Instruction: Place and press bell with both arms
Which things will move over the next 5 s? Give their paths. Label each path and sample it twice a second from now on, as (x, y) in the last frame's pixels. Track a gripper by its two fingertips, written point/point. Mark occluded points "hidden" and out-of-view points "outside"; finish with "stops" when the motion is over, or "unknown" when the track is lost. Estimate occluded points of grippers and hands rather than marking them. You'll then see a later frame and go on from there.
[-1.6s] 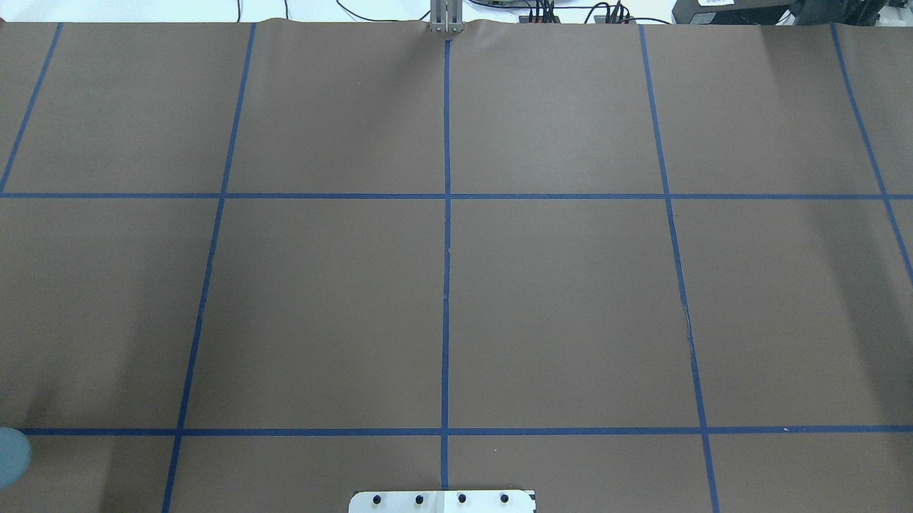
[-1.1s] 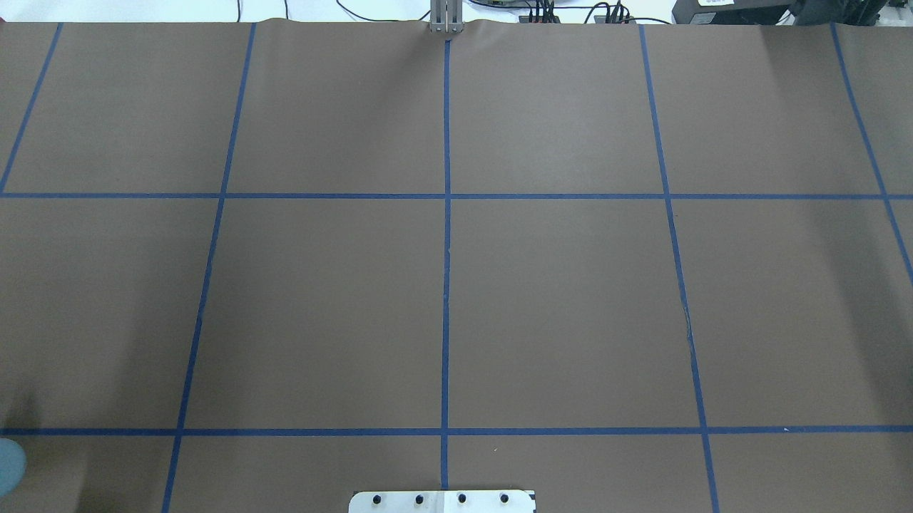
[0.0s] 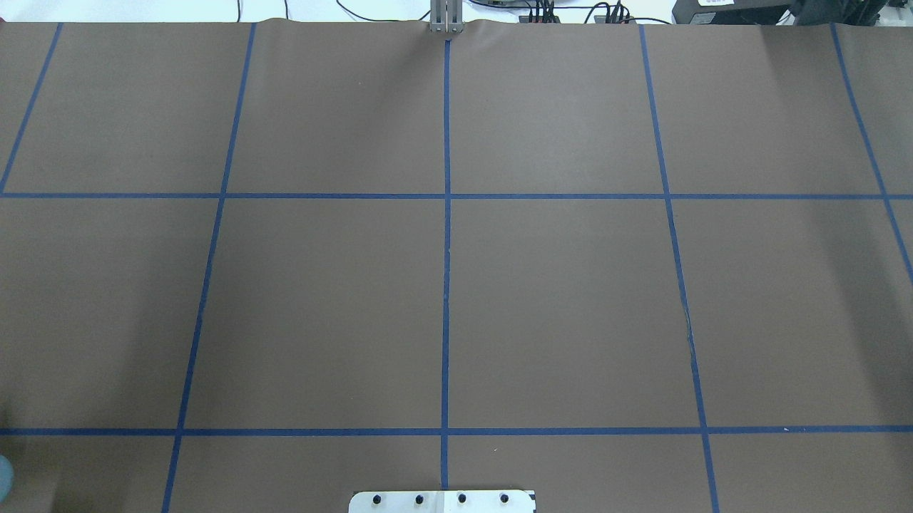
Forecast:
light blue call bell: hidden hidden hidden hidden hidden hidden (204, 88) (235, 101) (292, 125) (341, 150) (385, 175)
robot's left gripper: outside outside outside outside outside outside/(40, 137) (133, 102)/(180, 95) (239, 95)/(281, 97) (315, 134)/(353, 142) (376, 183)/(412, 195) (427, 199)/(460, 210)

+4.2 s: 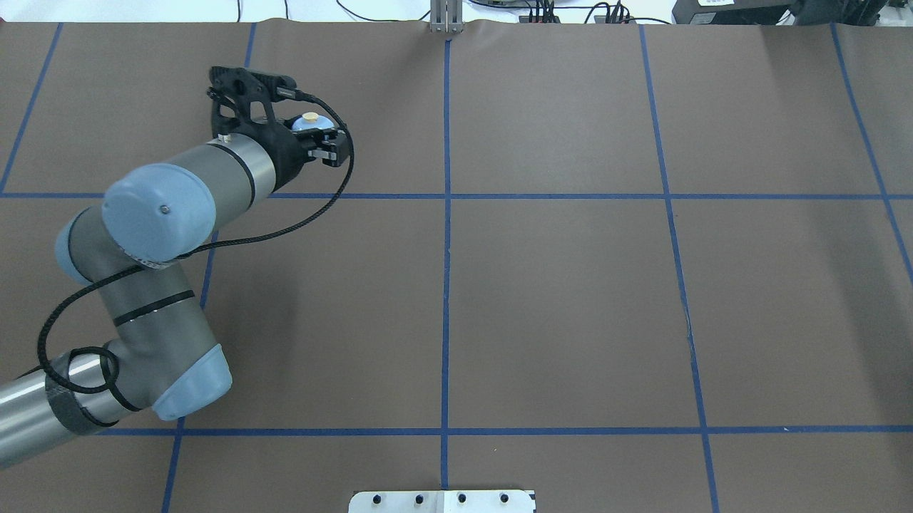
light blue call bell: (312, 134) (357, 159) (401, 184) (444, 208) (447, 211) hidden (442, 222) stops
robot's left gripper: (338, 151)/(376, 161) (403, 192)/(439, 204) (426, 201)/(458, 211) (432, 200)/(464, 210) (437, 203)/(469, 212) (433, 202)/(479, 214) (437, 162)/(485, 174) (366, 112)/(412, 123) (239, 97)/(282, 109) (112, 109)/(154, 127) (18, 124)/(61, 143)
robot's right gripper: outside outside outside outside outside outside outside outside (754, 112)/(813, 116) (585, 133)/(646, 144) (479, 150)/(511, 160)

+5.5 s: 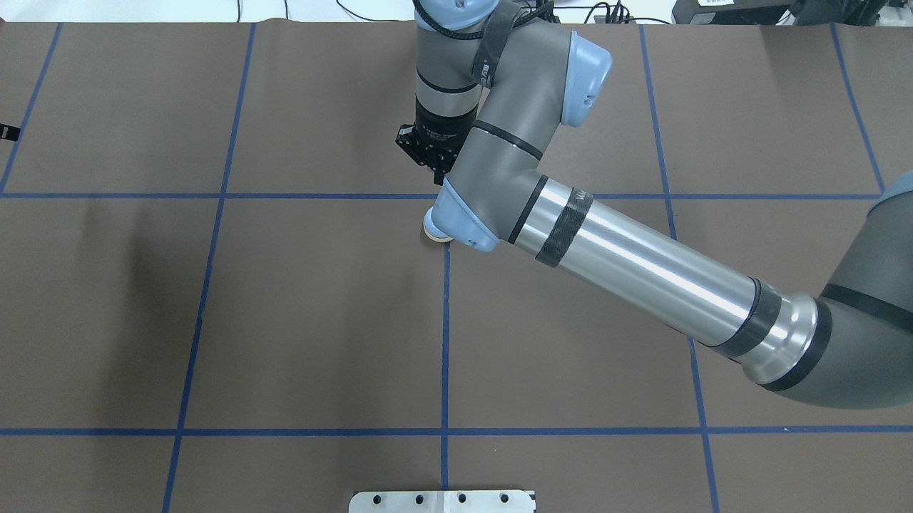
robot's left gripper: outside/(26, 144) outside/(14, 147) outside/(12, 149) outside/(9, 151) outside/(9, 152) outside/(7, 155) outside/(6, 156) outside/(5, 155) outside outside outside
robot's right gripper: (442, 180)/(442, 180) (444, 197)/(444, 197) (442, 206)/(442, 206) (441, 208)/(441, 208) (440, 214)/(440, 214) (440, 217)/(440, 217) (435, 211)/(435, 211) (436, 191)/(437, 191) (506, 174)/(551, 179) (632, 172)/(692, 166) (760, 169)/(818, 157)

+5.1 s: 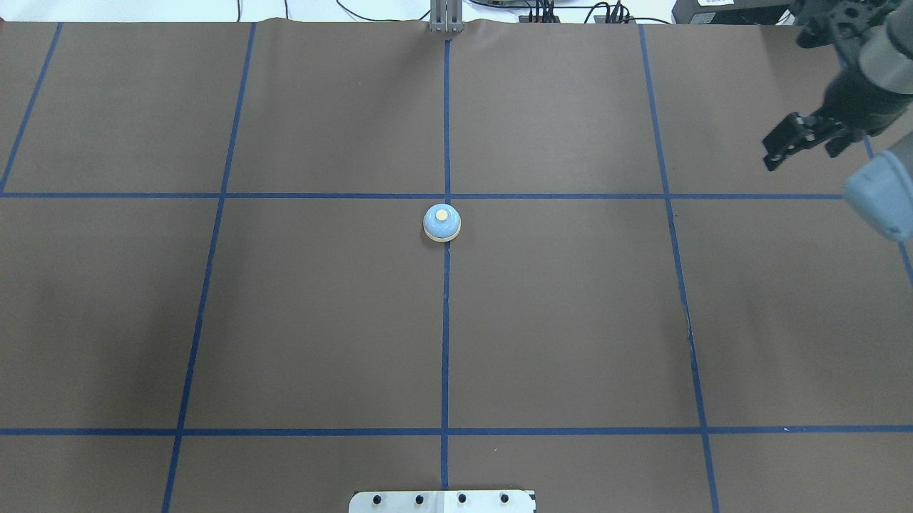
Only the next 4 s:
robot's right gripper: (797, 170)/(854, 157) outside outside outside outside outside outside outside outside

